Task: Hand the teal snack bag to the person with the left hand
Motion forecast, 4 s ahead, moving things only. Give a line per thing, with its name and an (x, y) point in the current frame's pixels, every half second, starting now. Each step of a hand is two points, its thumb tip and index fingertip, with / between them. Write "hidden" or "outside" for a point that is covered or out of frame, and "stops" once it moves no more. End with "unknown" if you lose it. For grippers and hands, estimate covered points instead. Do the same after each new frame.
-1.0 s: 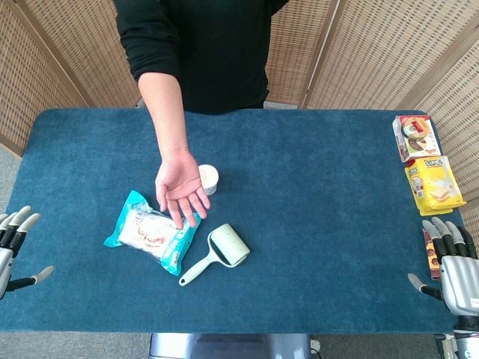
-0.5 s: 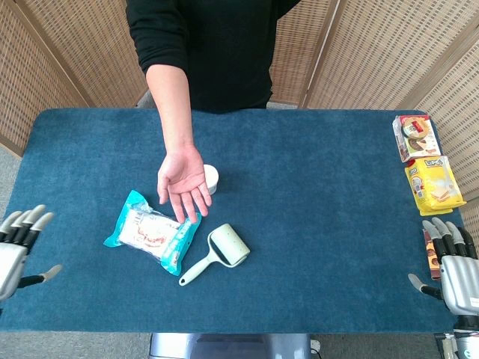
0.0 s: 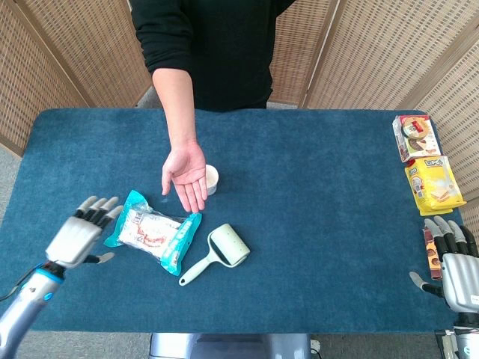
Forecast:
teal snack bag: (153, 233) (153, 233) (154, 234) (154, 233) (147, 209) (155, 180) (166, 174) (178, 172) (176, 176)
left robot hand: (113, 254)/(122, 207) (139, 253)/(157, 210) (142, 254)/(170, 214) (149, 249)/(166, 215) (140, 230)/(157, 188) (149, 204)/(166, 158) (160, 198)/(172, 149) (147, 200)/(156, 142) (94, 214)/(91, 156)
human hand: (164, 194)/(188, 211) (162, 195)/(187, 211) (165, 194)/(189, 210) (169, 195)/(191, 209) (168, 183)/(189, 209) (161, 182)/(183, 209) (160, 180)/(178, 206) (164, 174)/(183, 204) (164, 172)/(184, 206)

